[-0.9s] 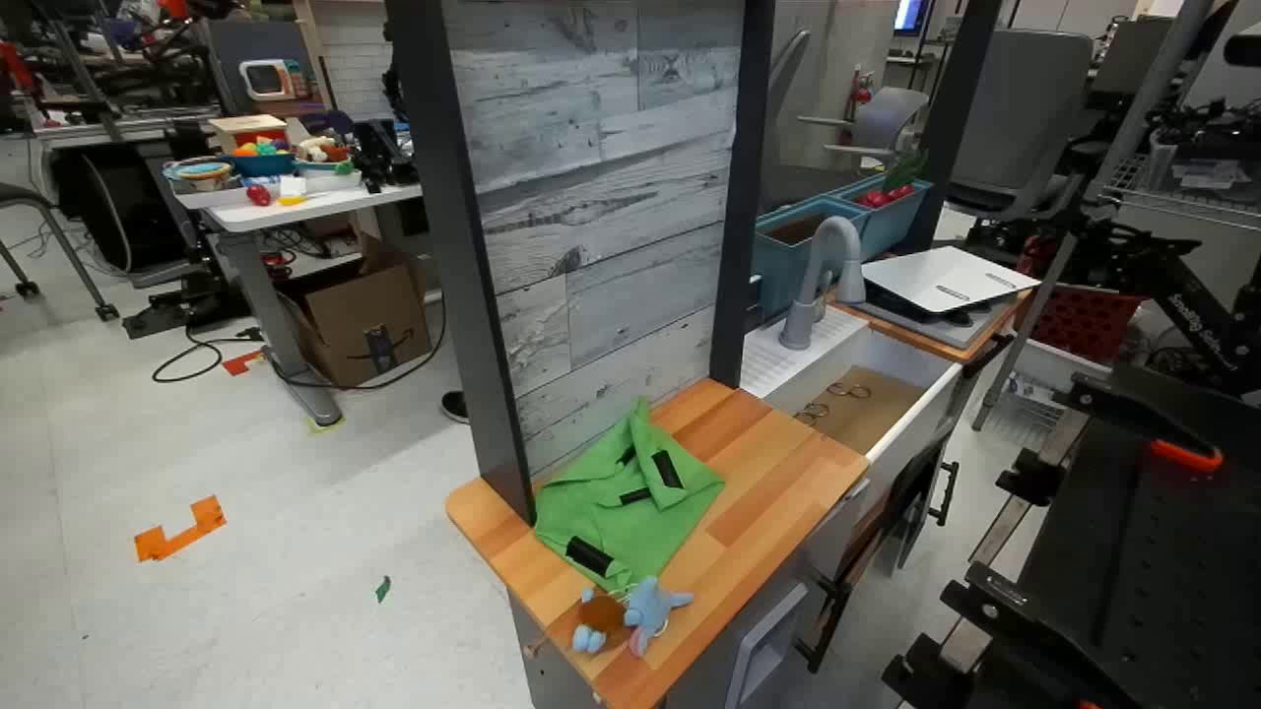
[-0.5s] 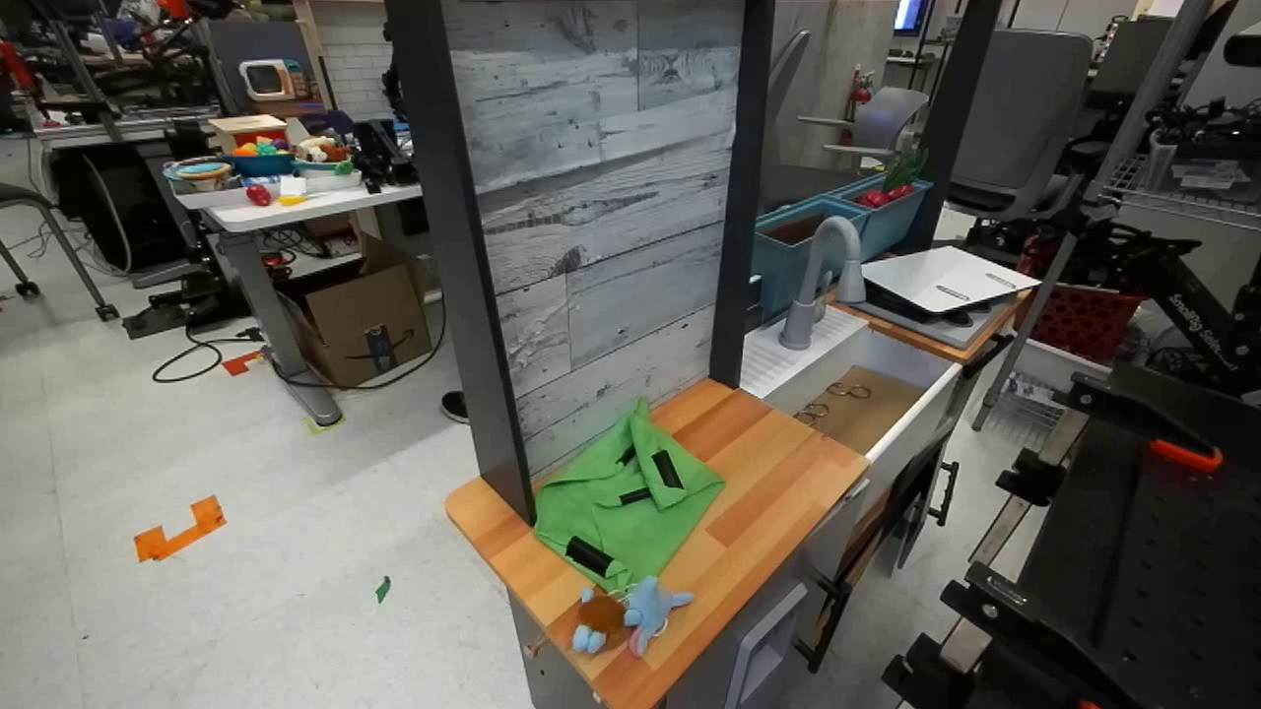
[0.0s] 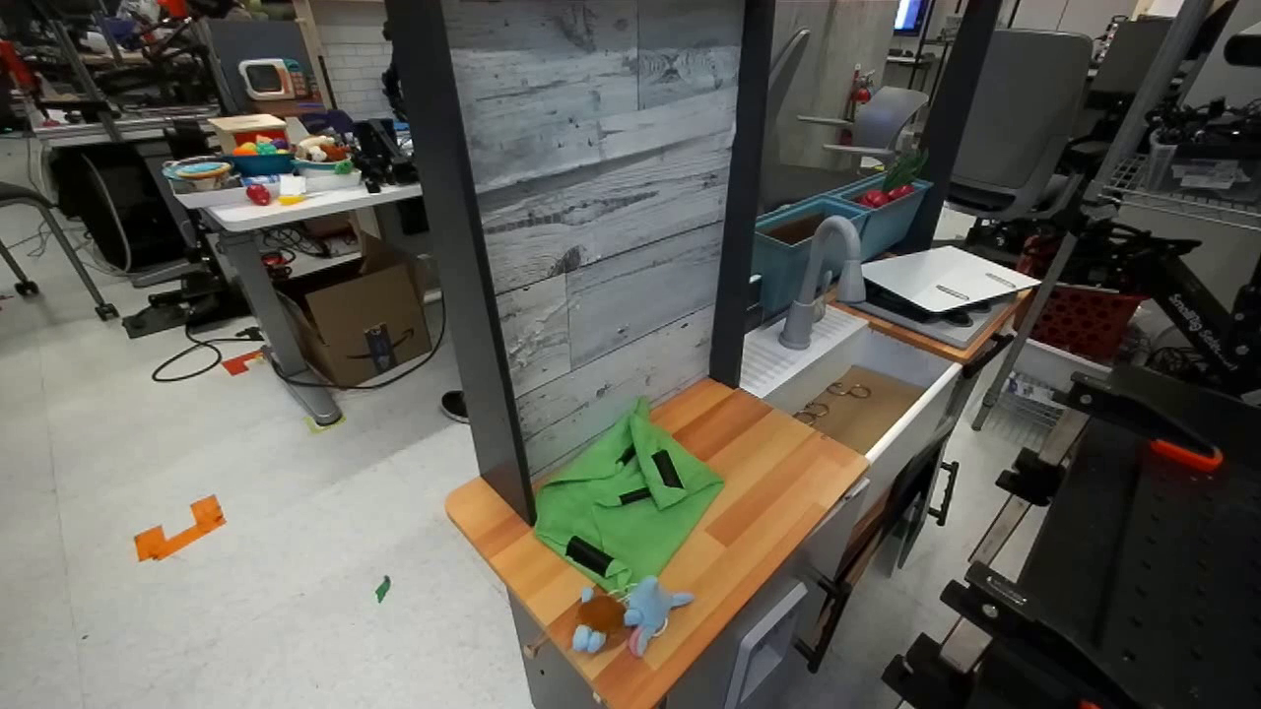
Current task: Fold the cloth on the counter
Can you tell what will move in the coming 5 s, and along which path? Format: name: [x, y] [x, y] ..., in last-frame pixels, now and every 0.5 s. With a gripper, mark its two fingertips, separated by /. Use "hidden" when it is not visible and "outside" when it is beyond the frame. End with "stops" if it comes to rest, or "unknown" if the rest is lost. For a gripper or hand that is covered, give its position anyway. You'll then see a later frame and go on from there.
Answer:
black robot gripper: outside [761, 134]/[855, 148] [724, 311]/[809, 288] [719, 389]/[798, 351] [726, 425]/[801, 382] [706, 458]/[778, 411] [681, 491]/[751, 440] [656, 524]/[723, 469] [622, 552]/[689, 502] [595, 576]/[659, 533] [586, 588]/[638, 557]

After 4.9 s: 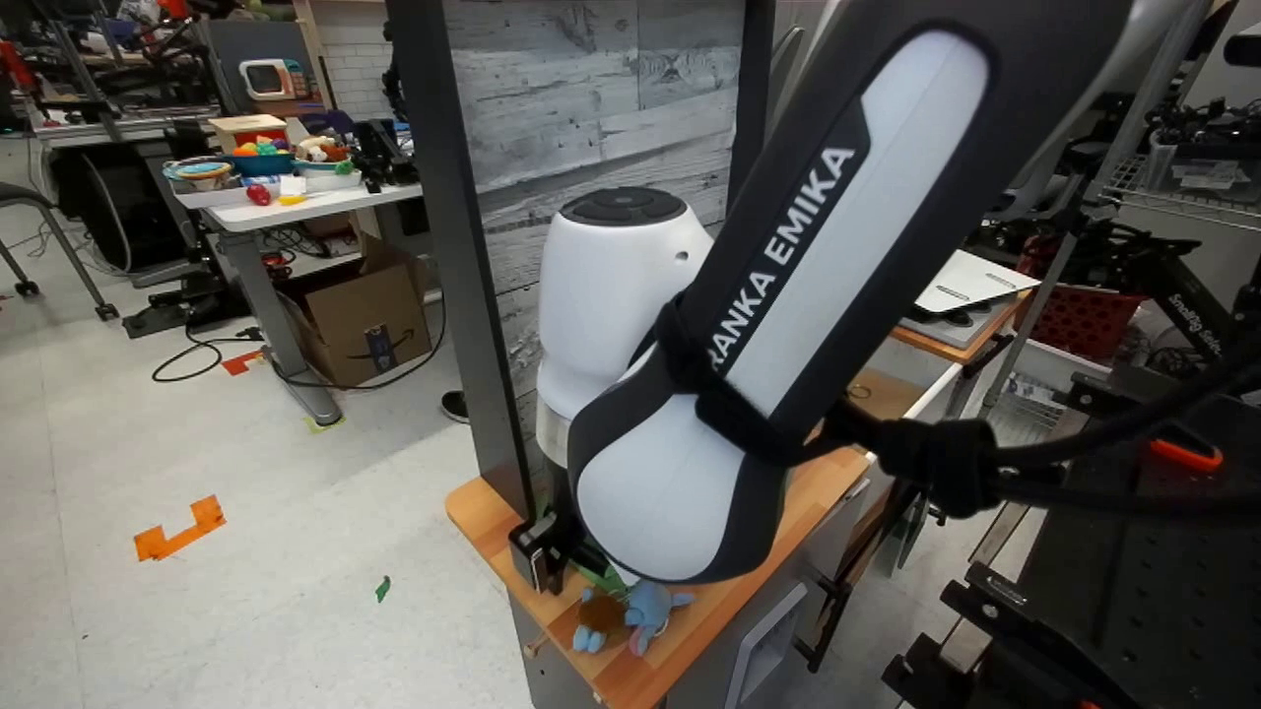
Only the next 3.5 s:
green cloth: [628, 504] [625, 514] [634, 498] [646, 476] [662, 450] [698, 422] [714, 422] [717, 423]
blue and brown plush elephant: [627, 616] [607, 639] stops
black robot gripper: [585, 589]/[642, 555] [592, 579]/[609, 569] [620, 537]/[629, 532] [653, 487]/[661, 482] [688, 434]/[696, 430] [731, 401]/[739, 397] [760, 420]/[767, 416] [770, 437]/[778, 433]

